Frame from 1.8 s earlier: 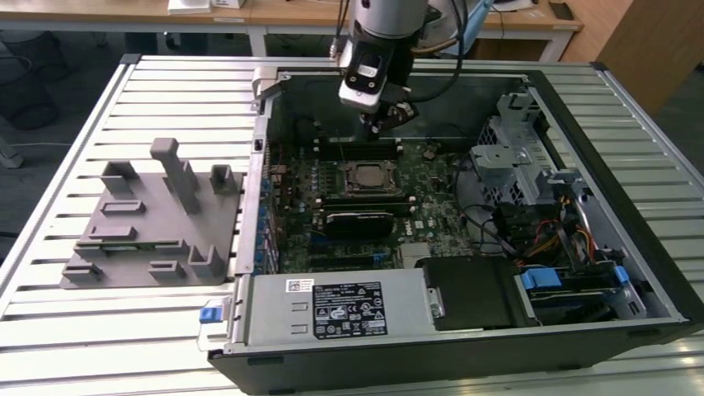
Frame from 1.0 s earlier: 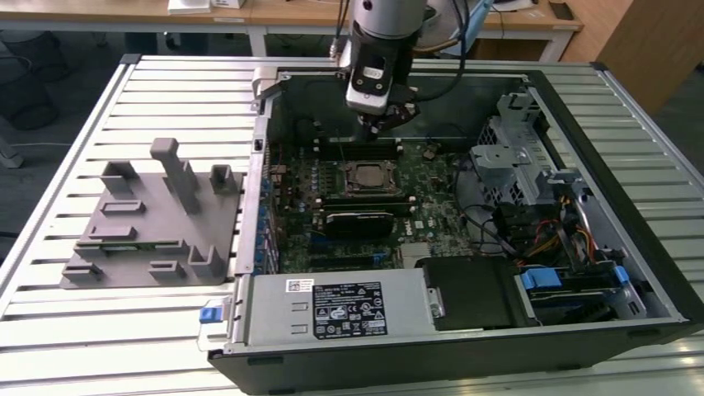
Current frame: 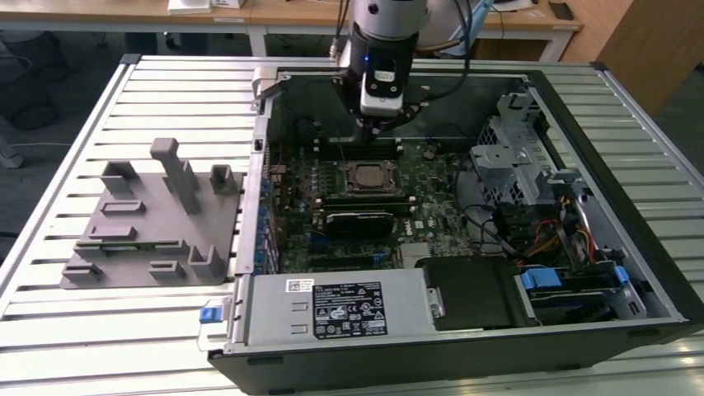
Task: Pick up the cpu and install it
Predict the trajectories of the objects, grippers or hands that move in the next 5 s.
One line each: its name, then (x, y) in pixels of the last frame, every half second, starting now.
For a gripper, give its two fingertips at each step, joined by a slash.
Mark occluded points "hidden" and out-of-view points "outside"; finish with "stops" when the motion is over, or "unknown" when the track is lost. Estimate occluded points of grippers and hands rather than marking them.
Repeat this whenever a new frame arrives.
gripper: (367, 144)/(367, 144) (367, 145)/(367, 144) (367, 145)/(367, 145) (368, 145)/(368, 145) (372, 145)/(372, 145) (372, 145)/(371, 145) (371, 145)/(371, 145) (371, 145)/(370, 145) (370, 145)/(369, 145) (359, 146)/(359, 146) (349, 147)/(348, 147)

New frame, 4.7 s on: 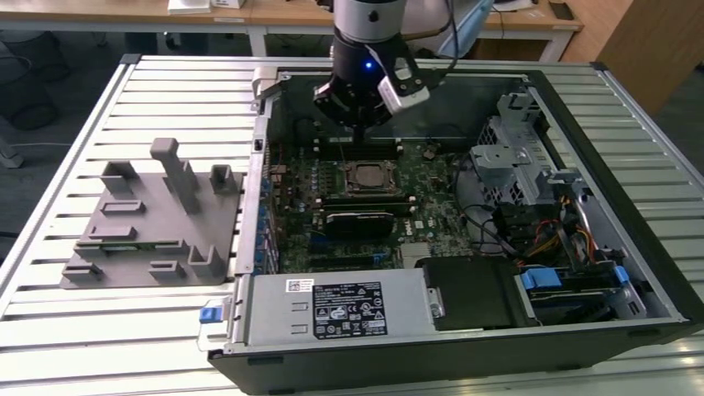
thin metal CPU socket lever: (342, 151) (342, 151) (342, 151) (342, 151) (342, 151) (342, 151) (344, 151) (348, 152) (352, 152) (357, 153) (361, 154)
gripper: (354, 146)/(354, 146) (345, 147)/(345, 147) (337, 148)/(337, 148) (333, 146)/(333, 146) (331, 145)/(331, 145) (330, 143)/(330, 143) (330, 142)/(330, 142) (331, 140)/(330, 140) (337, 139)/(337, 139) (348, 140)/(348, 140) (356, 140)/(356, 140)

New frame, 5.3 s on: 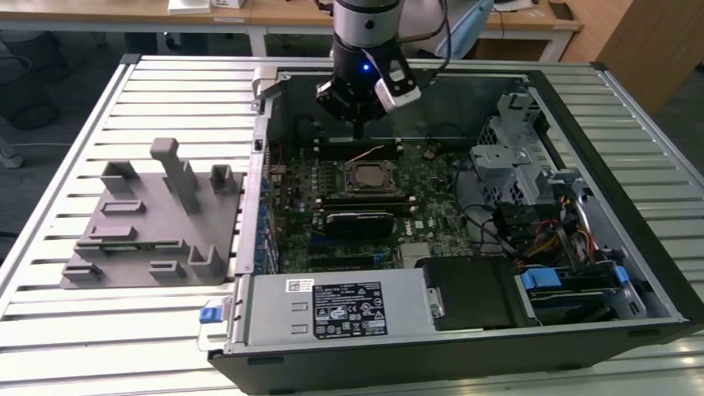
gripper: (356, 138)/(356, 138) (357, 141)/(357, 141) (359, 143)/(359, 144) (360, 146)/(360, 146) (364, 149)/(364, 149) (368, 151)/(367, 151) (370, 152)/(370, 152) (371, 153)/(371, 153) (372, 154)/(371, 154) stops

